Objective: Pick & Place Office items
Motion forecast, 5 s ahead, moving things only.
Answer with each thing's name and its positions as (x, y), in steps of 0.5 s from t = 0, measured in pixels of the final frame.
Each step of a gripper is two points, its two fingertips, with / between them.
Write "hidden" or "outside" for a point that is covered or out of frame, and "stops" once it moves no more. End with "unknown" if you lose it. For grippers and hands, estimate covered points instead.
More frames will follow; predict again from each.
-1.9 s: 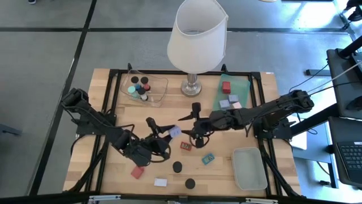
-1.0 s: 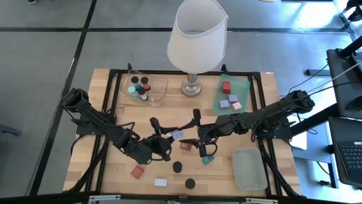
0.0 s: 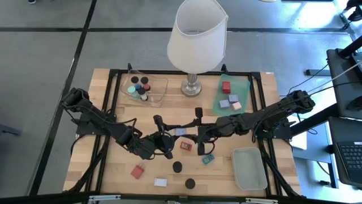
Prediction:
lavender sharpener: (181, 131) hidden hidden hidden hidden hidden hidden (223, 99) stops
robot's left gripper: (180, 126)/(182, 133) (172, 113)/(178, 122) (172, 112)/(177, 122) (172, 112)/(177, 122) (171, 112)/(176, 122) (166, 134)/(164, 144) (165, 136)/(164, 146) (157, 143)/(158, 153) (141, 128)/(145, 136) (140, 124)/(145, 132) (140, 125)/(145, 133)
robot's right gripper: (179, 133)/(179, 127) (201, 116)/(202, 111) (219, 103)/(222, 99) (224, 104)/(227, 100) (221, 105)/(226, 99) (211, 103)/(216, 97) (204, 114)/(207, 106) (186, 127)/(187, 116) (177, 138)/(175, 125) (171, 145)/(167, 133) (166, 143)/(164, 131)

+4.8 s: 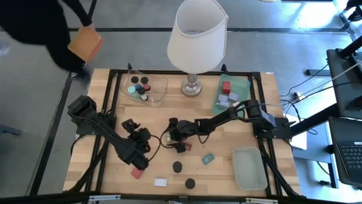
small green sharpener: (169, 138) (169, 138) (170, 136) (186, 120) (207, 107) (221, 99) hidden hidden hidden hidden hidden
teal tray: (232, 96) (232, 96) (232, 96) (232, 96) (232, 96) (232, 96) (231, 97) (230, 97) (228, 98) (226, 99) (225, 100)
robot's left gripper: (140, 124)/(145, 132) (140, 126)/(145, 134) (140, 126)/(145, 134) (140, 127)/(145, 135) (141, 125)/(146, 133) (143, 124)/(148, 132) (143, 124)/(148, 132) (143, 124)/(149, 132) (143, 124)/(149, 132) (127, 141)/(132, 149) (134, 154)/(138, 163)
robot's right gripper: (166, 145)/(163, 133) (167, 143)/(165, 132) (167, 140)/(166, 130) (182, 126)/(182, 115) (210, 108)/(215, 99) (221, 99)/(229, 94) (224, 96)/(233, 93) (221, 96)/(230, 94) (220, 96)/(229, 93) (213, 100)/(223, 96) (205, 101)/(214, 94)

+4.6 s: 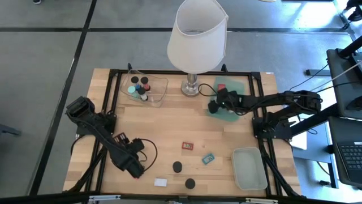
red sharpener: (137, 172) (137, 172) (137, 172) hidden hidden hidden hidden (180, 120) (184, 128) (180, 136) (186, 134)
robot's left gripper: (127, 144)/(132, 153) (133, 154)/(138, 162) (132, 166)/(138, 173) (133, 165)/(141, 172) (132, 167)/(140, 176) (135, 162)/(139, 168) (158, 126)/(162, 133) (178, 112)/(181, 119) (183, 121)/(186, 130) (177, 129)/(181, 138) (186, 128)/(188, 138)
robot's right gripper: (210, 101)/(220, 97) (205, 100)/(213, 93) (201, 99)/(209, 91) (200, 100)/(207, 92) (200, 101)/(207, 92) (200, 101)/(207, 93) (191, 107)/(196, 99) (188, 117)/(191, 106) (191, 132)/(189, 118) (190, 139)/(187, 123) (192, 142)/(188, 126)

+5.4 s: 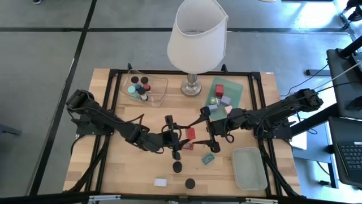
red sharpener: (191, 134) (192, 133) (192, 124) (192, 116) (213, 98) (219, 93) hidden hidden hidden hidden hidden
robot's left gripper: (190, 128)/(192, 137) (192, 126)/(194, 135) (191, 123)/(195, 136) (178, 117)/(184, 129) (164, 114)/(172, 124) (164, 114)/(171, 125) (164, 115)/(171, 126) (164, 115)/(171, 126) (164, 115)/(171, 126) (164, 115)/(171, 126) (166, 122)/(170, 134)
robot's right gripper: (192, 142)/(188, 126) (191, 141)/(188, 127) (191, 139)/(188, 128) (188, 120)/(189, 111) (210, 100)/(214, 94) (222, 97)/(228, 93) (222, 101)/(228, 96) (223, 97)/(229, 92) (222, 99)/(229, 93) (221, 100)/(229, 94) (219, 100)/(227, 92)

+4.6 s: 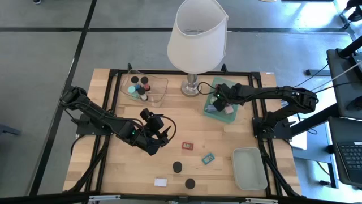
robot's left gripper: (164, 115)/(171, 126) (166, 128)/(169, 140) (164, 148)/(165, 160) (170, 153)/(170, 166) (174, 158)/(172, 170) (179, 161)/(176, 173) (182, 161)/(178, 172) (183, 164)/(179, 171) (174, 131)/(176, 139) (154, 93)/(160, 100) (152, 83)/(157, 89)
robot's right gripper: (220, 100)/(229, 93) (218, 101)/(226, 93) (212, 112)/(218, 102) (210, 114)/(216, 104) stops

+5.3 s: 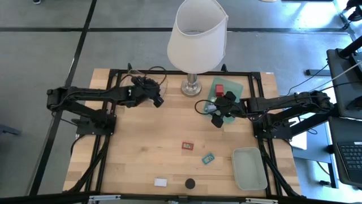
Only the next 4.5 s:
robot's left gripper: (155, 84)/(160, 89) (152, 82)/(158, 85) (154, 84)/(160, 87) (154, 84)/(160, 87) (153, 83)/(160, 86) (159, 80)/(165, 85) (171, 112)/(173, 121) (169, 124)/(170, 134) stops
robot's right gripper: (209, 113)/(215, 102) (208, 112)/(214, 102) (208, 112)/(214, 102) (208, 112)/(214, 101) (208, 112)/(214, 101) (208, 112)/(214, 101) (203, 119)/(207, 106) (206, 158)/(200, 143) (198, 174)/(189, 162) (195, 185)/(186, 173)

